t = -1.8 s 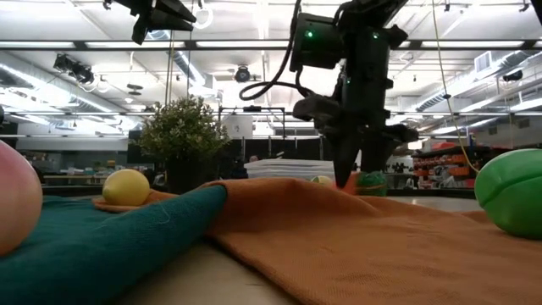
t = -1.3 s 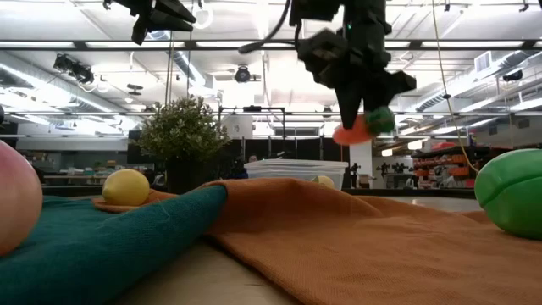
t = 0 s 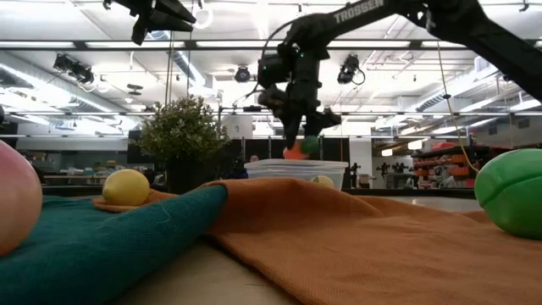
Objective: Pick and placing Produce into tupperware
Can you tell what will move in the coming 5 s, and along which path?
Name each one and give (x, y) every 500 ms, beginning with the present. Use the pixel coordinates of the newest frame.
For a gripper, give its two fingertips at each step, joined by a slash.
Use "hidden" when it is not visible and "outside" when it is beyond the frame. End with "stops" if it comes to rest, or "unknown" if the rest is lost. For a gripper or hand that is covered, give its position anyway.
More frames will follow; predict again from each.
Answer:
robot's left gripper: (193, 29)/(197, 21) (193, 29)/(196, 21) (193, 29)/(196, 21) (193, 29)/(196, 21) (193, 29)/(196, 21) (193, 30)/(196, 23) (193, 30)/(196, 23) (193, 30)/(196, 22) (193, 29)/(197, 22) (189, 39)/(192, 31) (184, 46)/(187, 38)
robot's right gripper: (293, 149)/(303, 152) (286, 162)/(296, 164) (289, 175)/(299, 176) (290, 182)/(301, 183) (288, 181)/(303, 183) (303, 157)/(318, 159) (389, 118)/(410, 126) outside outside outside outside

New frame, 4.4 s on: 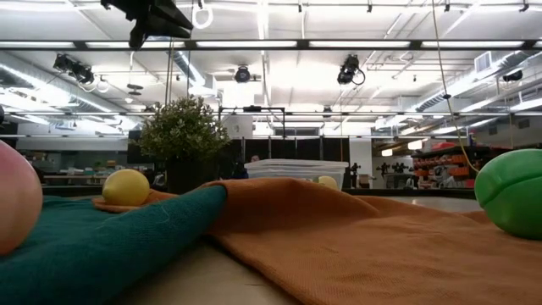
green toy vegetable: (523, 194) (523, 194) (523, 194) (523, 194) (523, 194) (523, 194) (523, 194) (523, 194) (518, 195) (532, 182) (442, 144)
robot's left gripper: (190, 36)/(193, 28) (186, 43)/(189, 36) (183, 47)/(186, 40) stops
robot's right gripper: outside outside outside/(536, 81) (525, 110)/(481, 133) outside/(477, 144) outside/(483, 170) outside/(498, 199) outside/(503, 212) outside/(500, 223) outside/(522, 215) (501, 125)/(467, 145)

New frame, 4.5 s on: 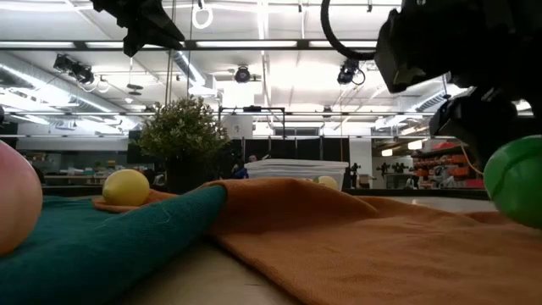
green toy vegetable: (532, 182) (442, 144) (352, 107) (327, 128) (314, 131) (306, 124) (296, 144) (292, 171) (296, 180) stops
robot's right gripper: outside/(522, 215) (501, 125)/(467, 145) (344, 115)/(346, 126) (315, 135)/(325, 140) (302, 138)/(313, 143) (298, 131)/(305, 136) (289, 149)/(294, 151) (291, 173)/(293, 172) (297, 181)/(296, 179) stops

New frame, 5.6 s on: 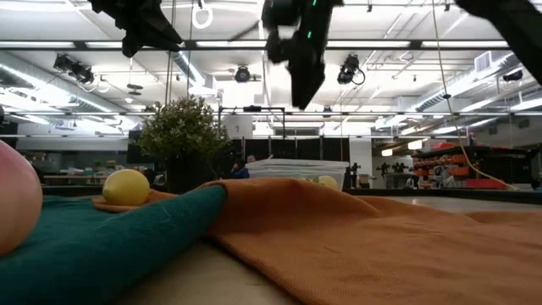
robot's left gripper: (180, 50)/(183, 42) (160, 65)/(161, 57) (147, 50)/(149, 38) (167, 48)/(174, 30) (152, 96)/(158, 93) (116, 139)/(136, 133) (113, 151)/(159, 141) (119, 184)/(163, 180) (114, 187)/(153, 185) (110, 193)/(148, 192) (111, 193)/(149, 192)
robot's right gripper: (296, 110)/(300, 112) (330, 67)/(337, 74) (447, 89)/(456, 98) outside outside outside outside outside outside outside outside

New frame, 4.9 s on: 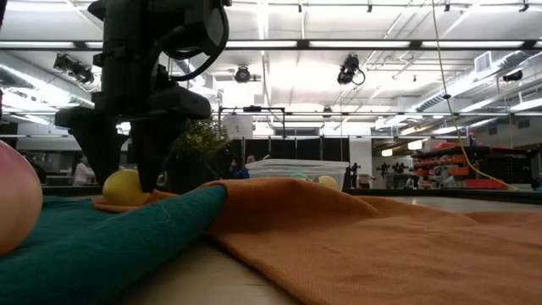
yellow lemon: (126, 188) (126, 188) (129, 188) (137, 188) (146, 188) (146, 188) (146, 188) (146, 187) (146, 186) (202, 150) (264, 107)
robot's left gripper: (111, 193)/(149, 192) (109, 201)/(146, 202) (114, 202)/(147, 202) (120, 192)/(151, 189) (147, 170)/(161, 165) (138, 173)/(171, 162) (133, 192)/(172, 184) (134, 203)/(167, 199) (136, 202)/(165, 198) (197, 164)/(224, 151) (261, 121)/(282, 104)

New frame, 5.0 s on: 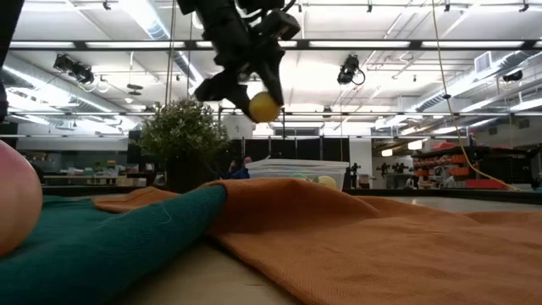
yellow lemon: (264, 107) (288, 90) (283, 121) (279, 152) (277, 162) (276, 170) (276, 171) (274, 172) hidden hidden hidden
robot's left gripper: (261, 121)/(282, 104) (285, 101)/(302, 86) (307, 139)/(323, 130) (277, 156)/(289, 154) (272, 171)/(284, 170) (273, 174)/(285, 174) (272, 174)/(284, 174) (268, 176)/(280, 178) (262, 190)/(275, 193) (274, 173)/(290, 175) (289, 126)/(307, 120)
robot's right gripper: outside outside outside outside (531, 95)/(530, 111) stops

